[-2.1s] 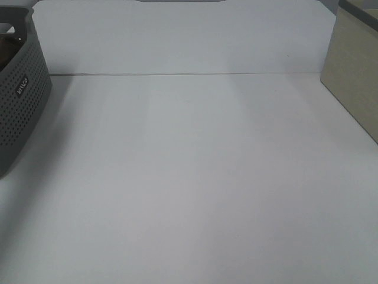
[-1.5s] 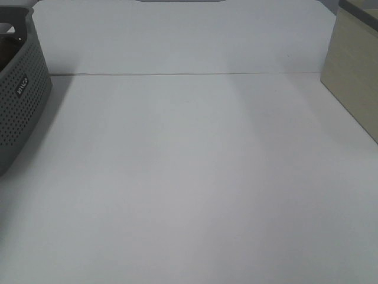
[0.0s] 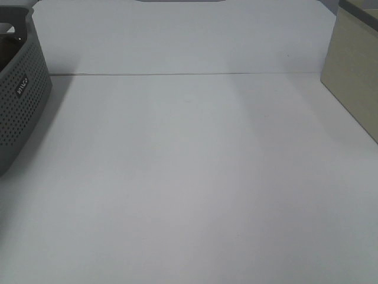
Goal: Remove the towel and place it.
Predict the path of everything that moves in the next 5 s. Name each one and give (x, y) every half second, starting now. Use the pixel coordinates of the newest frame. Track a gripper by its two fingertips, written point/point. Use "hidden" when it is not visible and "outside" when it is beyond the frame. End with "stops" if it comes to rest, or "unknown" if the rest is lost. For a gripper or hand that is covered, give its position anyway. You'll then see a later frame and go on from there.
brown towel: (7, 52) (6, 54) (8, 35) (28, 34) (74, 40) (84, 48) (89, 51) (90, 51) (93, 51) (100, 42) (107, 30)
right gripper: outside outside outside outside (280, 78)/(306, 52) (229, 52)/(239, 33) (164, 60)/(179, 42) (132, 82)/(150, 60) (133, 81)/(139, 74) outside outside

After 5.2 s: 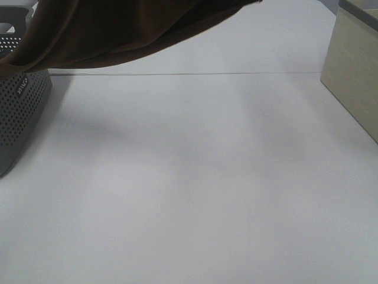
brown towel: (109, 25) (89, 25) (143, 27) (221, 29) (179, 29) (172, 25) (185, 21) (188, 26) (191, 31) (185, 34) (180, 48)

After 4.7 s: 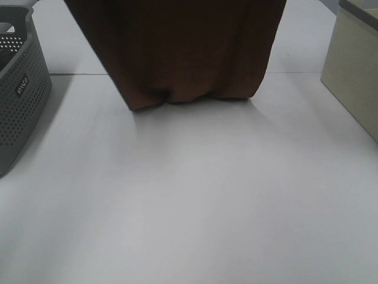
brown towel: (182, 35) (179, 55) (184, 112) (189, 161) (194, 183) (197, 189) (199, 192) (198, 193) (197, 194) stops
left gripper: outside outside (30, 141)/(27, 136) (37, 200)/(34, 195) outside outside outside outside outside outside (157, 267)/(129, 240)
right gripper: outside outside (348, 111)/(350, 105) (355, 180)/(356, 174) outside outside outside outside outside outside (294, 193)/(337, 192)

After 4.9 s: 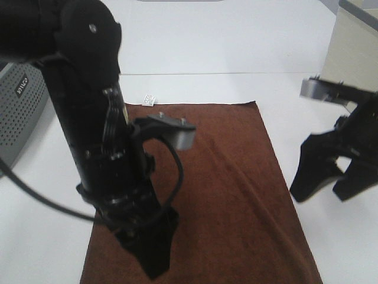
brown towel: (196, 195) (196, 195) (196, 195) (196, 195) (196, 195) (196, 195) (196, 195) (196, 195) (194, 190) (193, 184) (191, 174)
left gripper: (158, 276)/(131, 247) (149, 208)/(118, 192) (140, 140)/(105, 136) (140, 114)/(106, 114) (144, 114)/(111, 114) (151, 111)/(117, 115) (145, 114)/(125, 117) (136, 115)/(131, 116) (135, 98)/(131, 99) (137, 78)/(134, 79) (144, 53)/(141, 53)
right gripper: (296, 198)/(339, 197) (285, 156)/(323, 158) (273, 113)/(306, 119) (264, 100)/(294, 108) (259, 103)/(289, 112) (237, 105)/(267, 111) (234, 108)/(258, 110) (245, 110)/(249, 110) (247, 97)/(250, 97) (245, 77)/(248, 78) (235, 49)/(238, 50)

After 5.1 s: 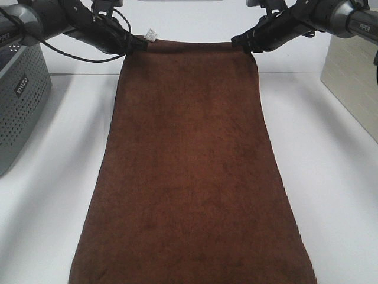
brown towel: (190, 172) (188, 170) (188, 175) (188, 177) (188, 179) stops
left gripper: (146, 46)/(144, 46) (147, 45)/(144, 45) (148, 59)/(145, 59) (149, 65)/(145, 64) (148, 64)/(143, 60) (148, 63)/(141, 56) (147, 61)/(140, 52) (146, 54)/(139, 44) (135, 37)/(132, 18) outside outside
right gripper: (232, 41)/(235, 43) (232, 42)/(235, 44) (230, 54)/(233, 55) (229, 57)/(232, 60) (229, 63)/(234, 67) (230, 69)/(236, 75) (230, 69)/(238, 76) (232, 49)/(244, 56) (242, 13)/(275, 14) outside outside

